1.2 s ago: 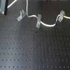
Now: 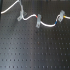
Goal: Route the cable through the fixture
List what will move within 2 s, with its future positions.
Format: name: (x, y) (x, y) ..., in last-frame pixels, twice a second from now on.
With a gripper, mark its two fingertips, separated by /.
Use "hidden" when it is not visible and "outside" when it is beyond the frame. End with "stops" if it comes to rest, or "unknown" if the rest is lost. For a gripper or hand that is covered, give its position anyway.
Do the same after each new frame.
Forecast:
robot gripper: (21, 6)/(22, 5) (21, 7)/(22, 6) (20, 7)/(21, 6) (18, 6)/(19, 6) (17, 7)/(19, 6)

